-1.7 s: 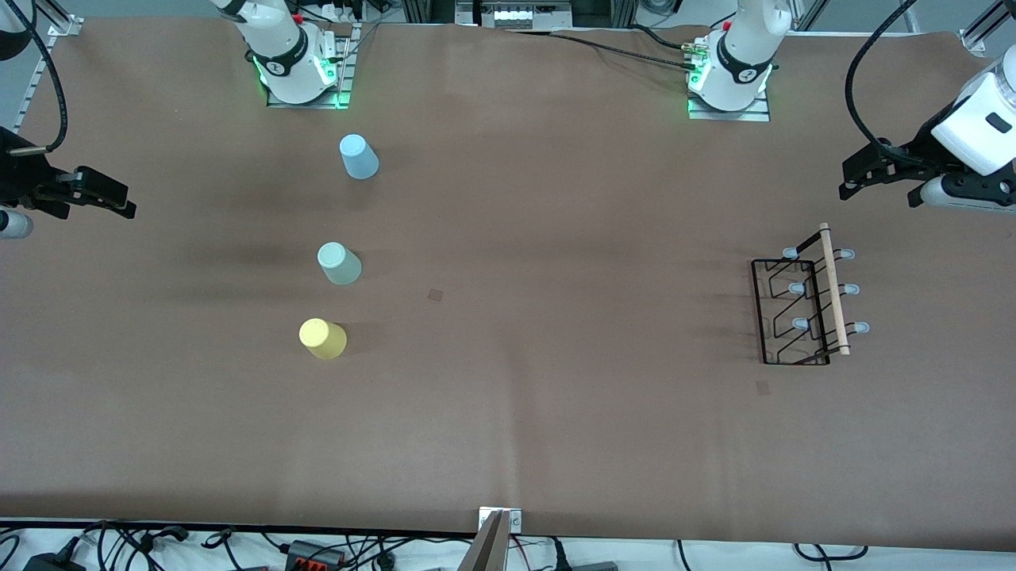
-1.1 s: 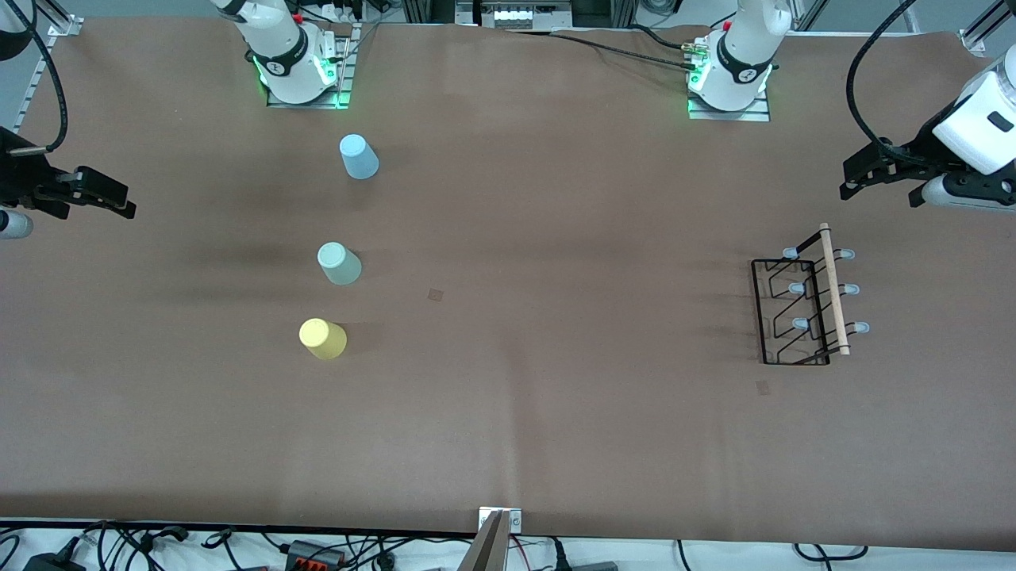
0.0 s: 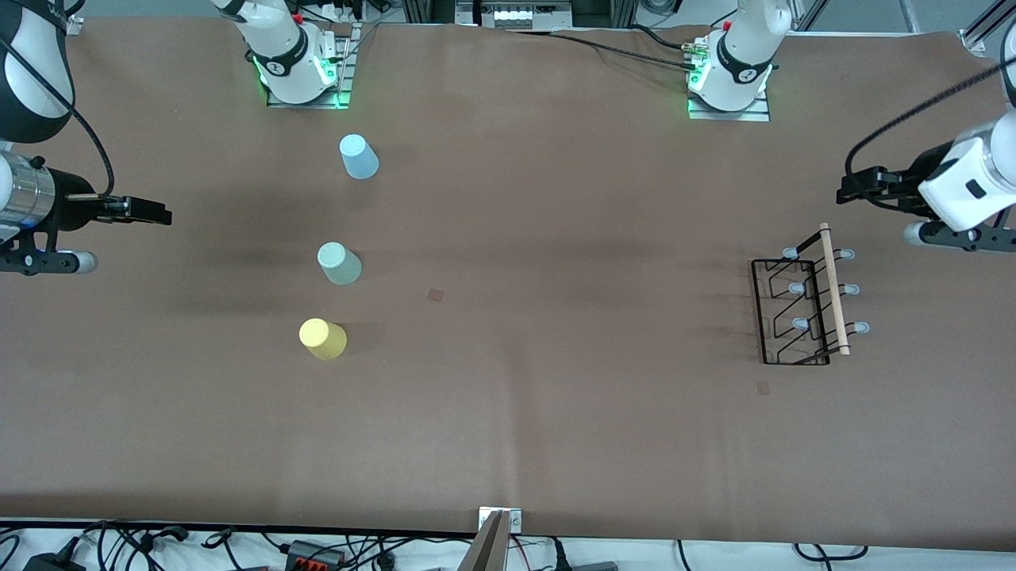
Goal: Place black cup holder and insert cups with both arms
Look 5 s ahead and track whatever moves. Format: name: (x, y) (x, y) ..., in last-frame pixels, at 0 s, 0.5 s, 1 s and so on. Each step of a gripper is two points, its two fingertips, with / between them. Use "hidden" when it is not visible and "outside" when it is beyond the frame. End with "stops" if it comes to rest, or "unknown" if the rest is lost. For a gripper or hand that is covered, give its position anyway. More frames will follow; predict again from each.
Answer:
black wire cup holder: (806, 301) (806, 301) (806, 301) (806, 301) (808, 304) (810, 307) (798, 309) (704, 297) (610, 284) (522, 273) (518, 268)
robot's left gripper: (841, 198)/(898, 204) (830, 260)/(886, 265) (811, 285)/(855, 288) (814, 288)/(842, 290) (823, 290)/(831, 290) (829, 293)/(838, 294) (818, 296)/(828, 297) (682, 279)/(691, 280) (533, 237)/(541, 237) (510, 245)/(518, 245) (498, 245)/(522, 244)
robot's right gripper: (115, 217)/(168, 219) (120, 214)/(173, 216) (120, 212)/(173, 213) (146, 227)/(196, 233) (242, 256)/(284, 263) (276, 268)/(316, 278) (290, 272)/(329, 282) (303, 272)/(341, 283) (311, 268)/(349, 279) (323, 262)/(360, 273) (326, 257)/(363, 269)

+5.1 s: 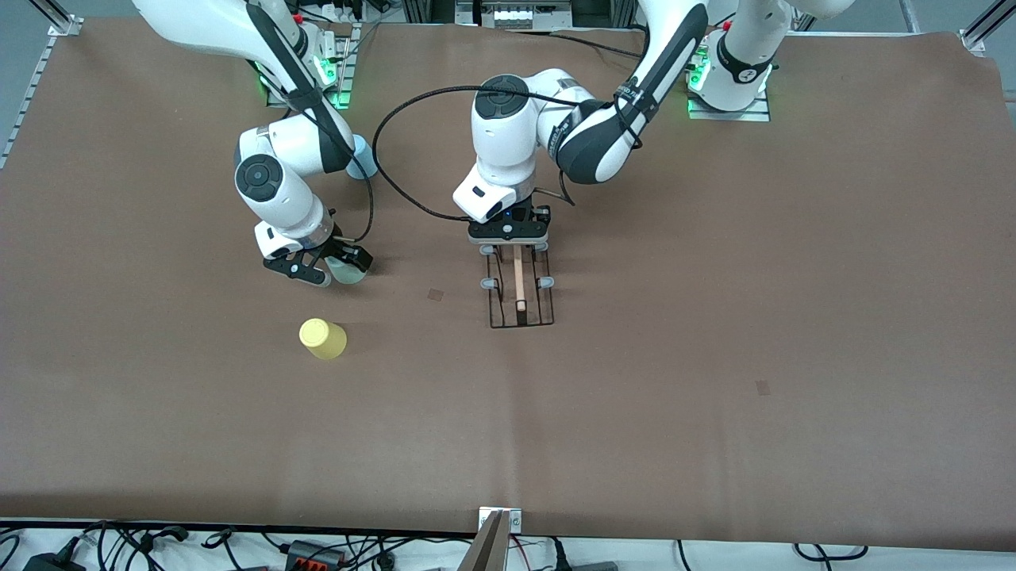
pale green cup: (343, 263) (347, 264) (393, 245) (438, 225) (461, 221) (475, 219) (486, 222) stops
robot's left gripper: (495, 243)/(524, 243) (522, 227)/(572, 224) (655, 246)/(716, 249) (775, 230)/(836, 239) (818, 195)/(880, 202) (845, 192)/(908, 197) (853, 188)/(916, 192) stops
robot's right gripper: (326, 257)/(363, 269) (332, 261)/(359, 269) (323, 252)/(351, 262) (421, 210)/(447, 226) (453, 214)/(478, 231) (462, 209)/(487, 225) (464, 201)/(496, 221) (411, 240)/(451, 256) (280, 298)/(327, 299) (283, 325)/(328, 321) (294, 329)/(337, 326)

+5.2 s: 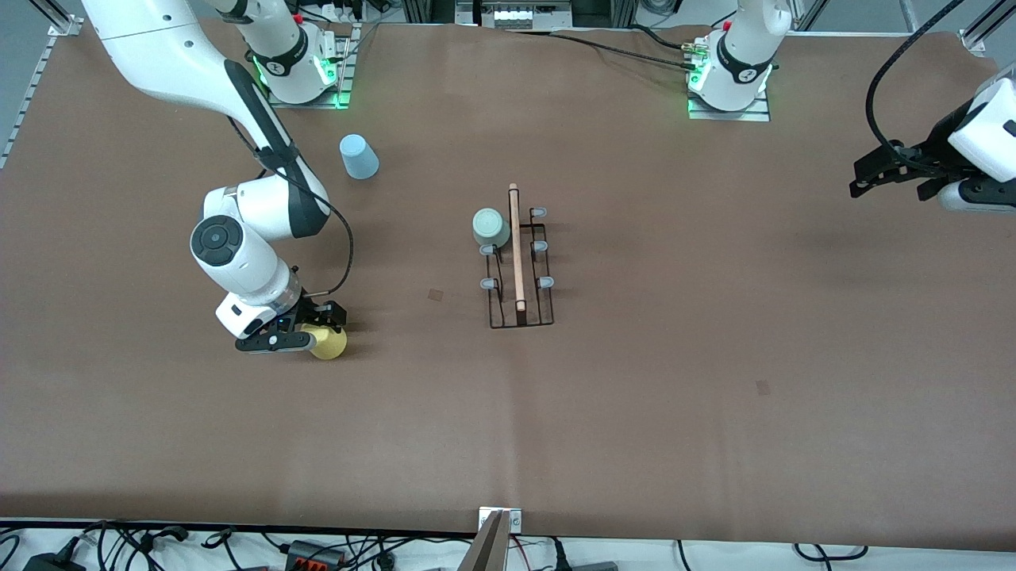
yellow cup: (324, 338) (326, 336) (344, 324) (421, 278) (472, 275) (483, 277) (491, 287) stops
robot's right gripper: (293, 333)/(337, 330) (302, 337)/(332, 335) (311, 318)/(343, 320) (407, 260)/(437, 271) (460, 262)/(489, 275) (467, 263)/(495, 275) (393, 257)/(440, 272) (115, 231)/(171, 247) outside/(48, 194) (30, 181)/(96, 192) (34, 179)/(98, 190)

